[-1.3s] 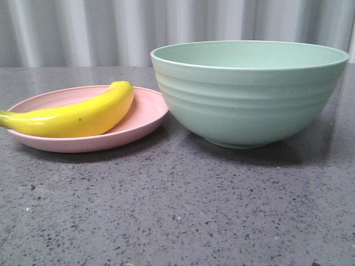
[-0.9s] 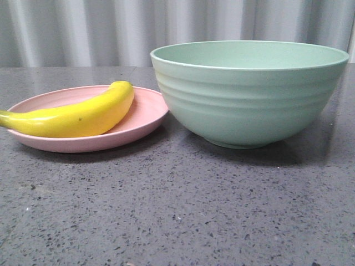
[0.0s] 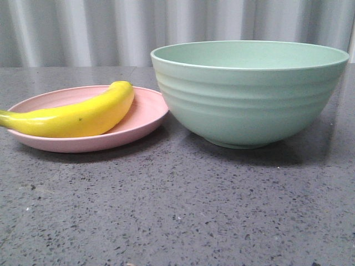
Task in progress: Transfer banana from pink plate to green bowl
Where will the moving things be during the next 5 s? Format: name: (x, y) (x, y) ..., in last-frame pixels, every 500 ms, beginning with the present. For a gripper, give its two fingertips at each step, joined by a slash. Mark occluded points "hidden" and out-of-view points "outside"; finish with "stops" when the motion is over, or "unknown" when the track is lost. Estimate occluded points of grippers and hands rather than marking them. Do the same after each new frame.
left gripper: outside outside outside outside outside outside outside outside outside (73, 72)/(31, 65) (98, 120)/(60, 107)

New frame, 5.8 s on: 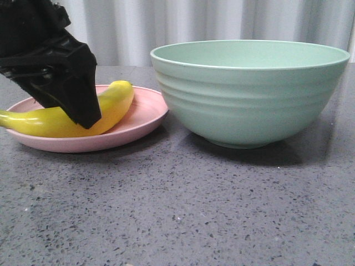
yellow banana: (78, 115) (78, 115) (74, 115) (84, 82) (118, 2) (166, 24) (174, 21) (172, 21) (183, 12) (256, 40) (247, 53)
left gripper: (88, 128)/(54, 113) (88, 129)/(53, 114) (84, 125)/(55, 112) (82, 123)/(55, 111) outside (189, 22)/(160, 12) (200, 18)/(171, 8) (200, 17)/(171, 7) outside outside outside
right gripper: outside outside outside outside outside outside (243, 42)/(233, 11) (236, 33)/(227, 10) (244, 18)/(235, 1) (297, 12)/(284, 1) outside

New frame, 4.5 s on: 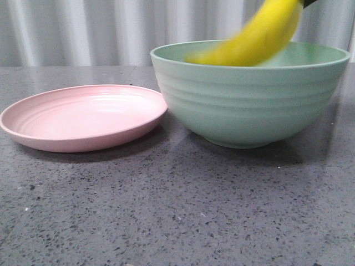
yellow banana: (256, 40) (247, 53) (237, 65) (232, 73) stops

